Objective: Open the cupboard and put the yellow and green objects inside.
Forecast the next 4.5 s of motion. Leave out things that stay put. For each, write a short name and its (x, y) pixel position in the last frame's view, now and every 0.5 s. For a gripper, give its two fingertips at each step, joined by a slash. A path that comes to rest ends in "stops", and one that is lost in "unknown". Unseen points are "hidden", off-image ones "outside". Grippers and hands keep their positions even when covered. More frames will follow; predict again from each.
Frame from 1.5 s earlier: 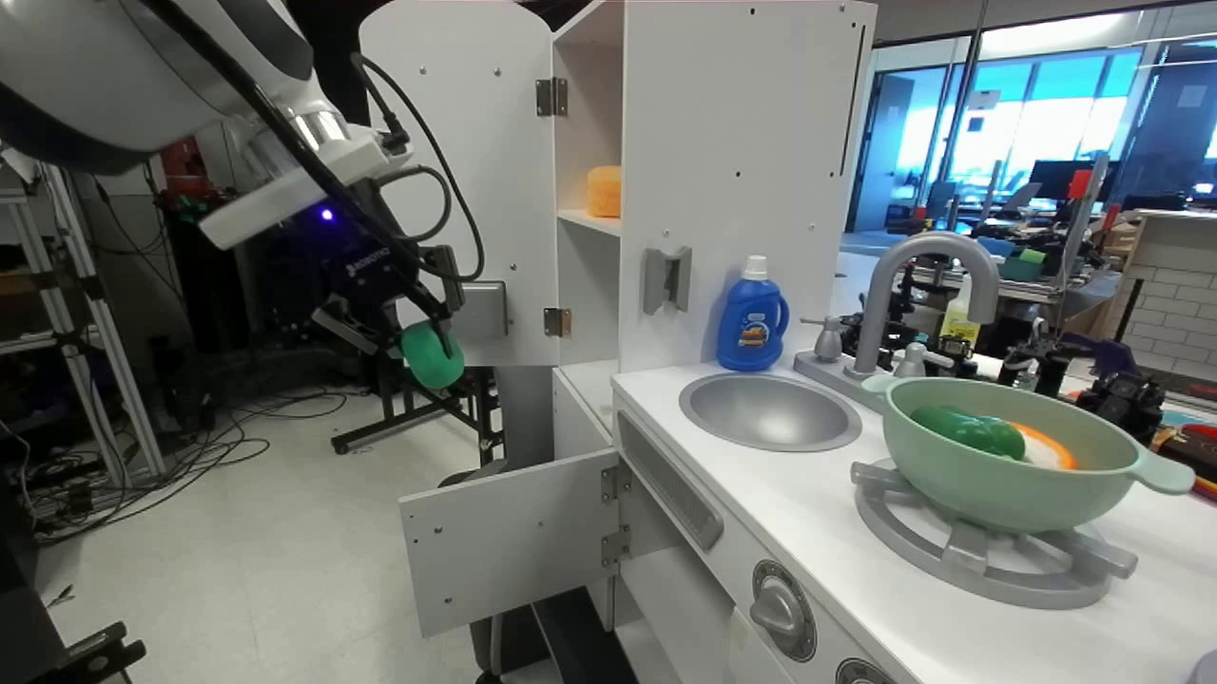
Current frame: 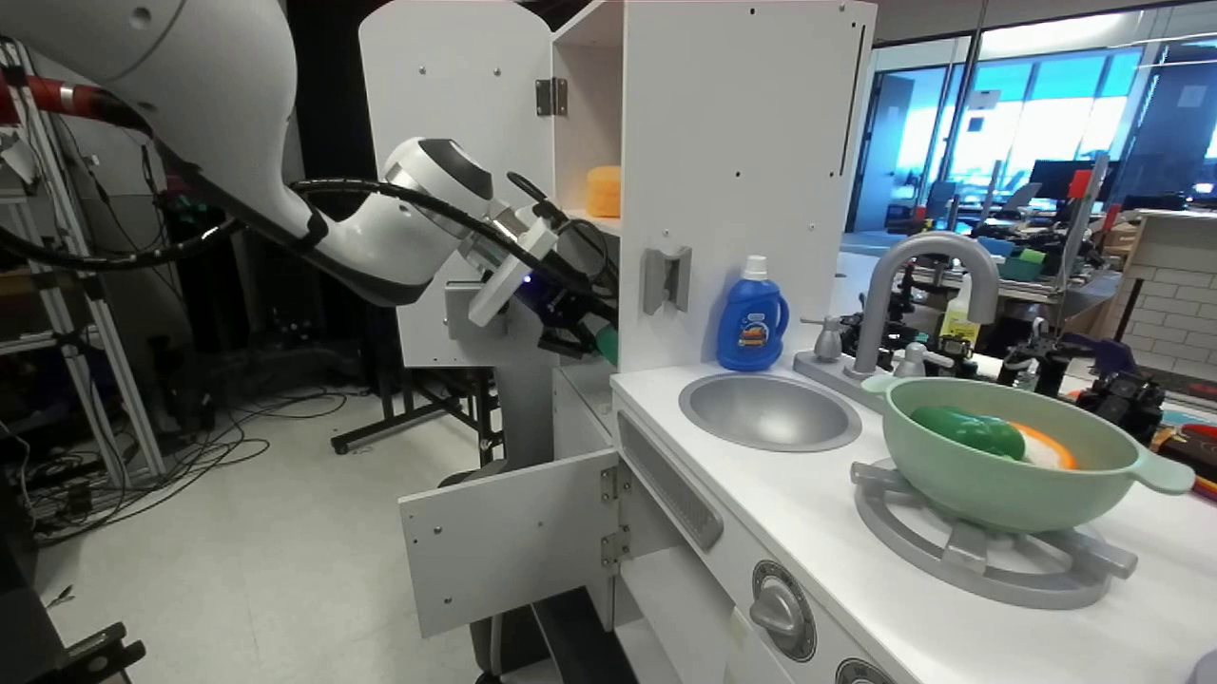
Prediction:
gripper: (632, 345)/(618, 359) (655, 320)/(621, 360) (653, 314)/(613, 362) (611, 293)/(564, 334) (580, 277)/(527, 311) (548, 307)/(489, 341) (513, 302)/(448, 338) (440, 291)/(356, 323) (308, 251)/(206, 262) outside/(27, 44)

